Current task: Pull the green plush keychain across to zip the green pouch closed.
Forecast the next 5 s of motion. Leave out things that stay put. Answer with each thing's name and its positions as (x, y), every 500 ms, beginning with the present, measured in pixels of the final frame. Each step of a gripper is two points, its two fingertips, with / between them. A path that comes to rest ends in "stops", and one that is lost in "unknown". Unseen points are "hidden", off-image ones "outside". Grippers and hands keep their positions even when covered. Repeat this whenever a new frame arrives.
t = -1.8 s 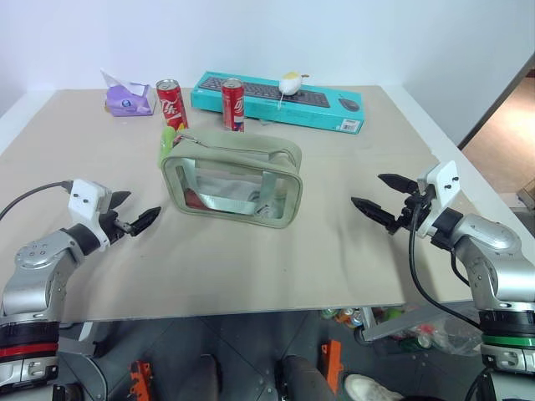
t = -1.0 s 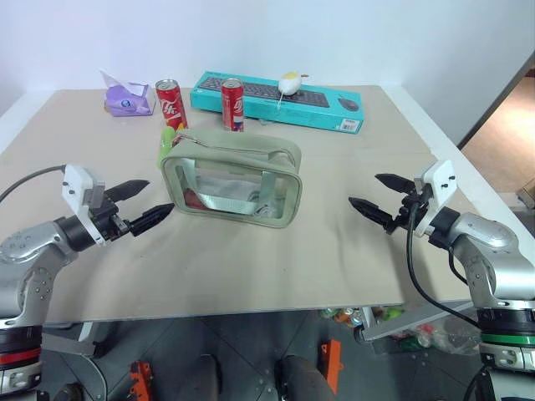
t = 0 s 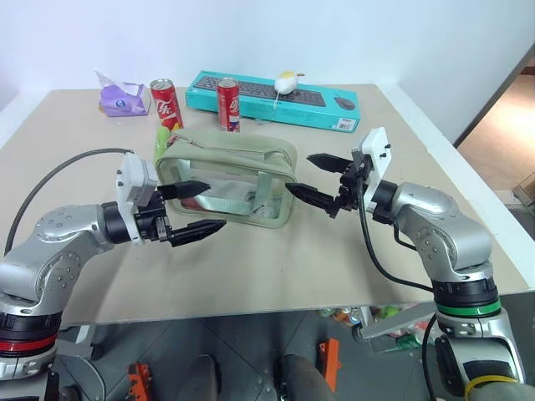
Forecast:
green zip pouch: (231, 178) (231, 178) (228, 179) (248, 184) (263, 188) (264, 188) stops
green plush keychain: (167, 146) (167, 146) (165, 145) (177, 158) (188, 166) (189, 167) (189, 168) (189, 167) (190, 160) (205, 124) (244, 130)
left gripper: (211, 186)/(227, 221) (208, 185)/(226, 220) (210, 185)/(228, 219) (211, 185)/(228, 218) (195, 165)/(217, 193) (172, 163)/(197, 185) (166, 172)/(190, 193) (174, 170)/(196, 189) (186, 167)/(197, 176) (197, 139)/(202, 144) (229, 141)/(231, 147)
right gripper: (307, 157)/(285, 185) (283, 162)/(264, 189) (281, 169)/(270, 182) (303, 169)/(296, 177) (319, 167)/(313, 175) (320, 168)/(314, 177) (321, 171)/(315, 180) stops

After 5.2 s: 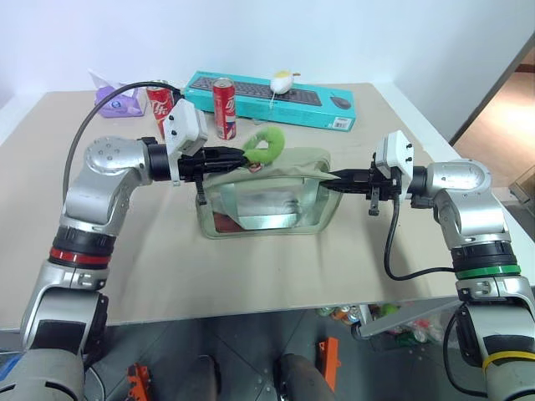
green zip pouch: (267, 192) (267, 192) (267, 192) (267, 192) (267, 192) (267, 193) (267, 193) (278, 194) (278, 194) (286, 188) (287, 185)
green plush keychain: (263, 147) (252, 153) (252, 153) (252, 153) (252, 153) (253, 154) (252, 155) (263, 157) (265, 157) (278, 132) (290, 120)
left gripper: (247, 154)/(248, 160) (241, 139)/(246, 174) (208, 153)/(222, 188) (207, 162)/(232, 187) (203, 170)/(226, 191) (215, 180)/(220, 185) (215, 180)/(220, 185) (223, 183)/(228, 187) (224, 183)/(229, 187) (230, 174)/(234, 178) (230, 171)/(235, 175)
right gripper: (324, 174)/(318, 183) (324, 174)/(318, 182) (324, 173)/(318, 181) (324, 173)/(318, 181) (324, 173)/(318, 181) (324, 173)/(319, 182) (308, 98)/(296, 147) (242, 134)/(238, 177) (253, 148)/(249, 164) (268, 127)/(263, 137) (283, 114)/(276, 125)

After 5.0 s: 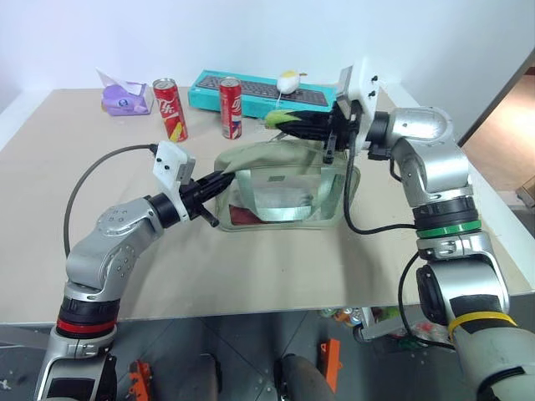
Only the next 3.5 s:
green plush keychain: (290, 120) (322, 113) (353, 136) (369, 162) (372, 173) (373, 173) hidden hidden
left gripper: (230, 171)/(235, 175) (228, 169)/(233, 173) (228, 166)/(233, 170) (230, 163)/(235, 168) (232, 163)/(237, 168) (225, 162)/(234, 169) (210, 153)/(235, 171) (169, 150)/(200, 169)
right gripper: (283, 114)/(276, 125) (317, 106)/(308, 116) (349, 128)/(340, 135) (366, 154)/(358, 158) (369, 165)/(361, 168) (371, 164)/(363, 167) (403, 130)/(371, 140) (378, 158)/(350, 182)

